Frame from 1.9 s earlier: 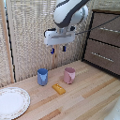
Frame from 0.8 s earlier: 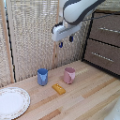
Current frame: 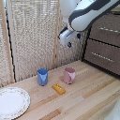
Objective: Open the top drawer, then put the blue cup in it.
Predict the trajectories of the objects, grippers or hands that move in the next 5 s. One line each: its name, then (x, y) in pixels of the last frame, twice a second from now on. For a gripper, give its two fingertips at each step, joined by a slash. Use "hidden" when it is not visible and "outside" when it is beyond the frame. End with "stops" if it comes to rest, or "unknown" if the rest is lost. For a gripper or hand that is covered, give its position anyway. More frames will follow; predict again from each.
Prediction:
brown fabric drawer: (107, 29) (107, 29) (107, 29) (107, 29) (107, 29) (107, 29) (107, 29) (107, 29) (107, 29) (106, 31) (104, 32)
gripper: (78, 38)/(70, 45) (82, 36)/(75, 45) (86, 34)/(80, 44) (92, 32)/(86, 42) (101, 29)/(96, 40) (112, 27)/(107, 37) (114, 27)/(109, 37) (112, 29)/(109, 37) (109, 31)/(109, 32) (103, 33)/(102, 35) (97, 35)/(96, 37)

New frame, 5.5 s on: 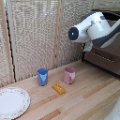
brown fabric drawer: (103, 34) (101, 36) stops
gripper: (97, 35)/(96, 37) (96, 38)/(96, 40) (98, 33)/(95, 43) (93, 38)/(88, 49) (90, 42)/(84, 52) (85, 44)/(81, 54) (91, 42)/(84, 52) (95, 45)/(86, 54) (93, 53)/(84, 61) (88, 58)/(79, 63) (78, 56)/(68, 61)

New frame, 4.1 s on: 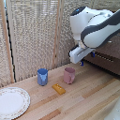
blue cup: (43, 77) (43, 77) (43, 77) (43, 77) (43, 77) (43, 77) (42, 77) (42, 77) (42, 76) (43, 75) (43, 65)
gripper: (92, 55)/(83, 62) (86, 58)/(77, 63) (75, 55)/(66, 59) (65, 50)/(55, 54) (58, 53)/(48, 57) (56, 60)/(46, 63) (55, 67)/(45, 71) (52, 72)/(43, 75) (51, 73)/(44, 75) (48, 74)/(47, 74) (48, 65)/(47, 65)

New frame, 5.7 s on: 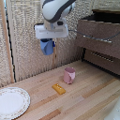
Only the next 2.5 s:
blue cup: (47, 46) (53, 32) (63, 18) (75, 11) (88, 6) (100, 0)
gripper: (53, 46)/(53, 46) (59, 33)/(58, 33) (69, 19)/(69, 19) (83, 1)/(82, 1) outside outside

